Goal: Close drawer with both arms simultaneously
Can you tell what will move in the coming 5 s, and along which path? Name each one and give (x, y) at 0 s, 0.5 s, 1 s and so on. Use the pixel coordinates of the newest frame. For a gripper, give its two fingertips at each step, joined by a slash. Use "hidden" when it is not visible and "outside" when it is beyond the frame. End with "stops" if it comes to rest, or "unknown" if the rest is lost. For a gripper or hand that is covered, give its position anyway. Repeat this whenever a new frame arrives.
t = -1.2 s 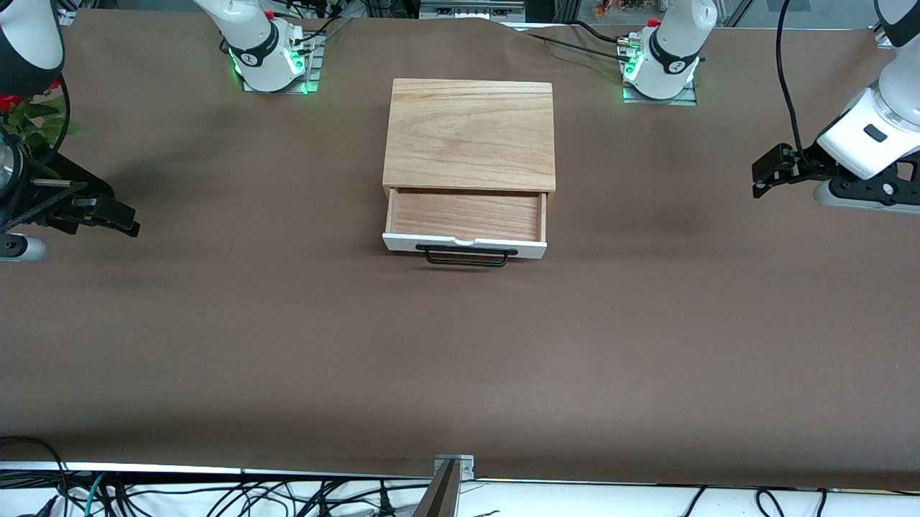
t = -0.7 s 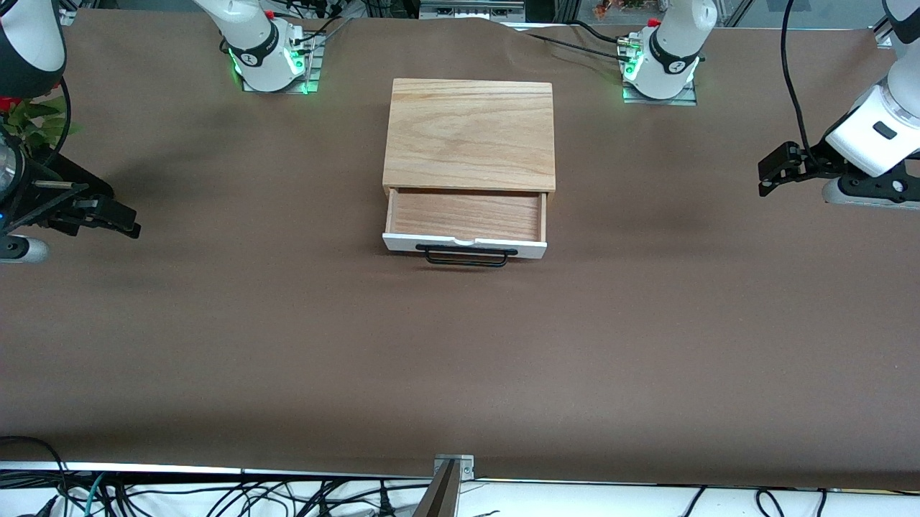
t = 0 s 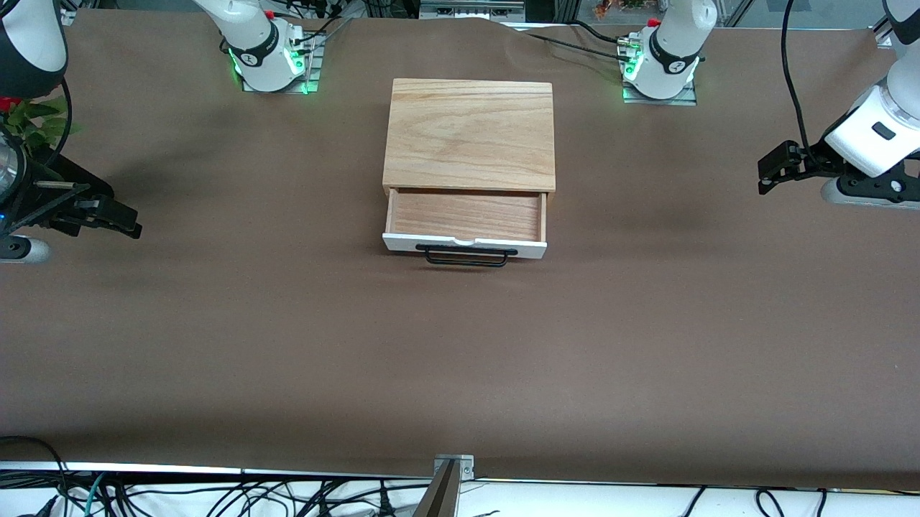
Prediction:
robot's left gripper: (761, 190)/(820, 195) (760, 190)/(819, 195) (758, 189)/(818, 195) (757, 189)/(815, 194) (701, 193)/(753, 204) (613, 249)/(655, 262) (537, 266)/(574, 280) (498, 271)/(535, 284) (492, 261)/(529, 272) (487, 247)/(523, 257) (488, 236)/(524, 246)
robot's right gripper: (80, 231)/(137, 233) (81, 231)/(137, 233) (81, 231)/(137, 233) (82, 231)/(138, 233) (130, 250)/(184, 247) (249, 295)/(295, 283) (345, 289)/(387, 273) (389, 286)/(428, 270) (411, 271)/(449, 255) (411, 261)/(448, 246) (410, 250)/(447, 235)

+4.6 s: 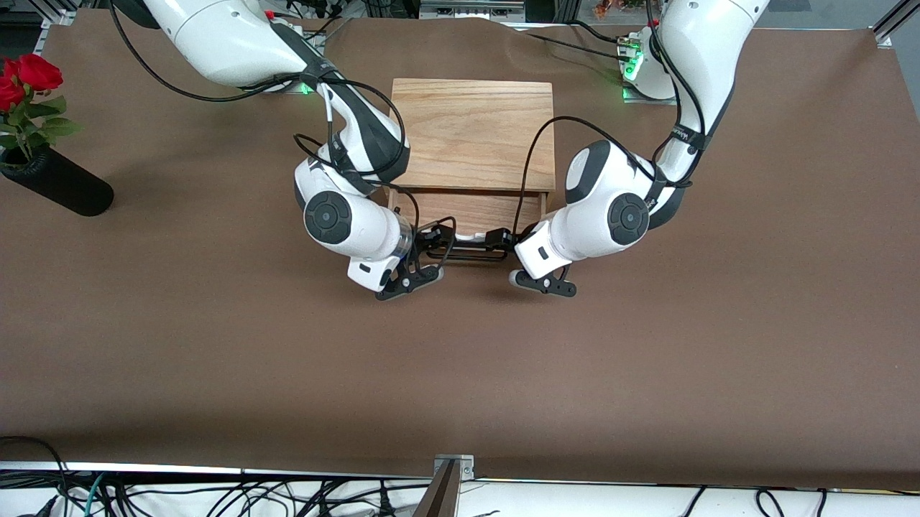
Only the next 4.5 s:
white-fronted wooden drawer with black handle: (466, 200) (467, 192) (467, 183) (468, 173) (469, 165) stops
robot's left gripper: (487, 246)/(523, 256) (488, 234)/(524, 244) (490, 223)/(526, 233) (495, 206)/(531, 217) (502, 202)/(538, 213) (517, 209)/(553, 219) (584, 217)/(626, 228) (684, 229)/(735, 235) (765, 193)/(824, 192) (741, 176)/(800, 179)
robot's right gripper: (411, 260)/(448, 244) (410, 249)/(447, 233) (411, 238)/(447, 221) (414, 220)/(449, 203) (412, 213)/(447, 196) (411, 214)/(447, 197) (351, 251)/(393, 235) (218, 272)/(264, 267) (112, 253)/(169, 254) (86, 209)/(150, 213)

